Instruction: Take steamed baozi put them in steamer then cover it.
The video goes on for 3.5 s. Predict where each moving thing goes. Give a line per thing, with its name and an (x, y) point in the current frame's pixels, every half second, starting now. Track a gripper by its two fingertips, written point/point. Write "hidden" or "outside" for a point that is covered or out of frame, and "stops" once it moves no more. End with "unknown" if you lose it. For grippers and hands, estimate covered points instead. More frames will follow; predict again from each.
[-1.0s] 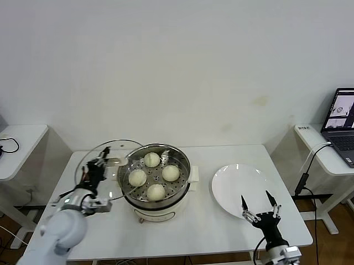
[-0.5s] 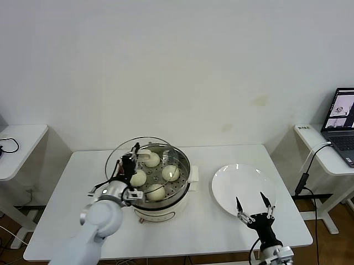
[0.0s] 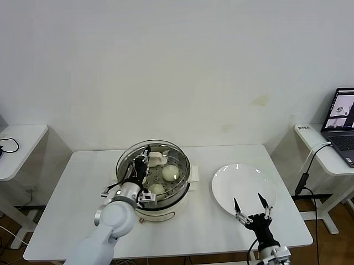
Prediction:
robot's left gripper: (149, 146)/(149, 148) (152, 150)/(152, 152) (152, 151)/(153, 152) (150, 145)/(152, 155) (143, 148)/(149, 165) (122, 171)/(143, 186) (82, 206)/(110, 209) (65, 224)/(94, 221)
robot's right gripper: (261, 195)/(238, 199) (259, 196)/(237, 200) (259, 196)/(236, 200) (258, 196)/(235, 201) (257, 197)/(235, 202) (254, 199)/(232, 204) (255, 207)/(233, 213) (252, 212)/(231, 218)

